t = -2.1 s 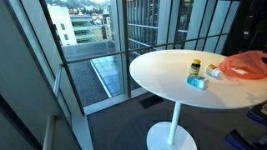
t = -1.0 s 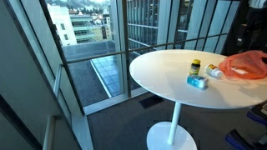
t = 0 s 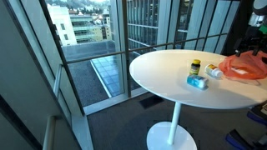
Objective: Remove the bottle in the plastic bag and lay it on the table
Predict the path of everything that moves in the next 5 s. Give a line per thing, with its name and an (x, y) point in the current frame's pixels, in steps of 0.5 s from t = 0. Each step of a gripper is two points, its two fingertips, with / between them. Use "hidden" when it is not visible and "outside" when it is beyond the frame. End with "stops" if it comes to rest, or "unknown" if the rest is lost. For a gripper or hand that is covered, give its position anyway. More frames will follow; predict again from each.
long white box: (239, 70) (239, 70) (239, 70) (239, 70) (239, 70) (240, 70) (238, 67) (238, 66) (238, 68) (234, 67) (231, 65)
orange plastic bag: (245, 65) (245, 66) (245, 67) (245, 67) (245, 67) (246, 66) (245, 65) (242, 65) (240, 65) (239, 66) (243, 69)
gripper: (254, 56)/(238, 57) (255, 62)/(239, 62) (251, 65)/(237, 66) (250, 68)/(236, 69) (249, 69)/(235, 70) (245, 71)/(237, 71) (243, 67)/(236, 67) (243, 64)/(236, 64) (244, 68)/(237, 69) (239, 67)/(233, 69) (236, 63)/(231, 65)

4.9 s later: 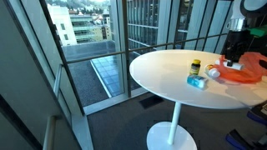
long white box: (230, 65) (240, 65) (251, 66) (253, 65) (252, 59) (244, 55) (241, 55) (235, 56) (222, 61) (208, 65) (199, 70)
orange plastic bag: (243, 68) (246, 72) (249, 76) stops
gripper: (236, 64)/(230, 66) (248, 62)/(243, 65) (256, 65)/(250, 68) (261, 64)/(255, 67) (261, 58)/(254, 60) (249, 53)/(243, 55) (246, 52)/(241, 54) (242, 56)/(237, 58) (227, 59)/(223, 62) (212, 63)/(210, 67) (201, 69)/(200, 72)

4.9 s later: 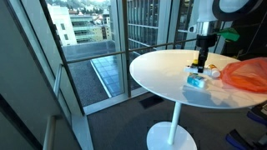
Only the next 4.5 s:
long white box: (199, 70) (199, 70) (196, 75) (194, 79) (192, 82) (190, 85) stops
gripper: (202, 68)/(201, 72) (201, 69)/(200, 72) (201, 71)/(200, 75) (197, 78)/(196, 82) (193, 82)/(191, 87) (189, 70)/(186, 77) (193, 63)/(189, 70) (210, 58)/(204, 63) (230, 50)/(222, 53) (241, 41)/(233, 43)

